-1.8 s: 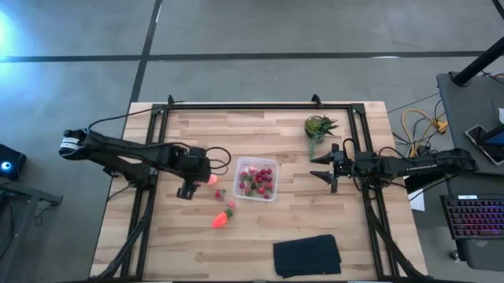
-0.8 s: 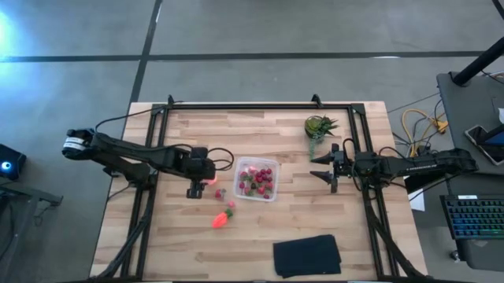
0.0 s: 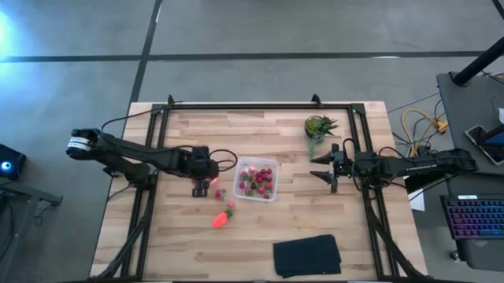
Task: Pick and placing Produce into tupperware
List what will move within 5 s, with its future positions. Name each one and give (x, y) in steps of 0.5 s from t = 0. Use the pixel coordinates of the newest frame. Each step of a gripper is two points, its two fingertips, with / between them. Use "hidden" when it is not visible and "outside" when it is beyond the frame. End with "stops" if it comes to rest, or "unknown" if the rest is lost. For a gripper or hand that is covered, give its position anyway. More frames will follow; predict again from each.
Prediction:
peach: (211, 178) (211, 178) (211, 178) hidden hidden hidden hidden hidden (250, 176) (248, 182) (248, 182)
robot's left gripper: (212, 167)/(212, 179) (213, 155)/(216, 168) (210, 169)/(207, 184) (214, 173)/(210, 187) (213, 173)/(209, 186) (214, 173)/(211, 184) (231, 160)/(229, 172) (254, 164)/(251, 177) (251, 160)/(251, 176) (209, 156)/(207, 173) (187, 168)/(193, 182)

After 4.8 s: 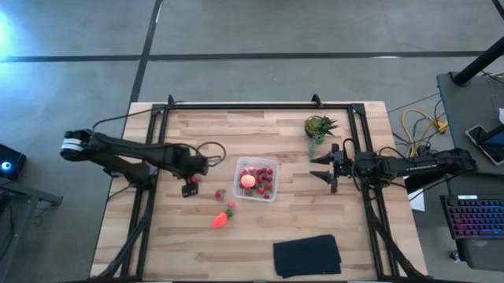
red strawberry: (196, 179) hidden hidden hidden hidden hidden (240, 167) (243, 171) stops
robot's left gripper: (193, 169)/(197, 184) (189, 167)/(197, 177) (191, 173)/(198, 184) (197, 173)/(204, 184) (197, 176)/(201, 182) (201, 175)/(204, 180) (240, 164)/(240, 171) (249, 165)/(249, 178) (221, 169)/(218, 182) (219, 183)/(217, 195) (222, 186)/(221, 198)

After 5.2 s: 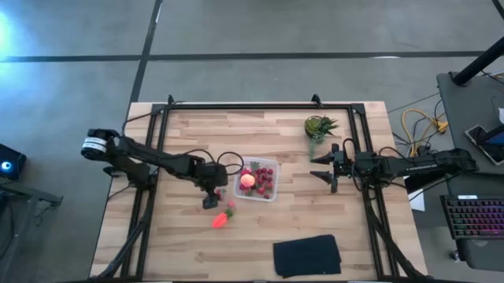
red strawberry: (220, 194) (220, 193) (221, 185) (238, 177) hidden (267, 179) stops
robot's left gripper: (223, 186)/(223, 198) (222, 183)/(223, 195) (226, 182)/(226, 188) (239, 169)/(239, 175) (254, 167)/(254, 176) (225, 169)/(229, 181) (218, 189)/(225, 198) (229, 197)/(237, 205) stops

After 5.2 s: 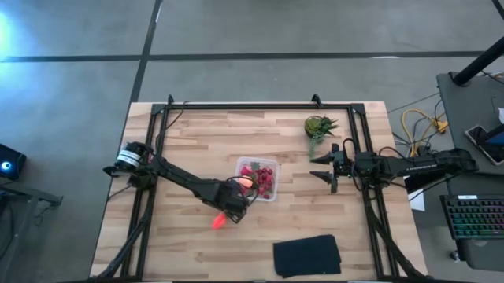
robot's left gripper: (228, 200)/(235, 207) (234, 202)/(237, 206) (239, 200)/(242, 203) (255, 179)/(258, 184) (244, 184)/(250, 195) (211, 207)/(221, 215) (214, 218)/(225, 227) (216, 217)/(227, 228) (217, 217)/(227, 227) (221, 215)/(227, 221) (236, 196)/(241, 203)

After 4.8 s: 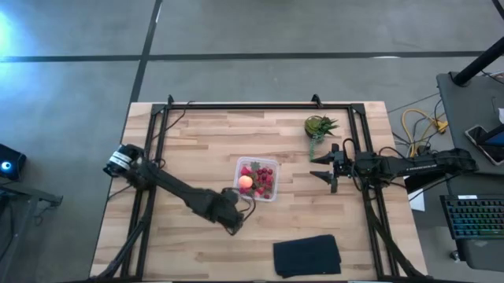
robot's left gripper: (226, 211)/(232, 217) (254, 172)/(259, 180) (262, 159)/(271, 171) (258, 152)/(264, 166) (236, 156)/(238, 171) (211, 143)/(212, 158) (204, 146)/(203, 160) (202, 153)/(200, 165) (202, 158)/(201, 170) (203, 160)/(203, 172) (204, 162)/(204, 173)

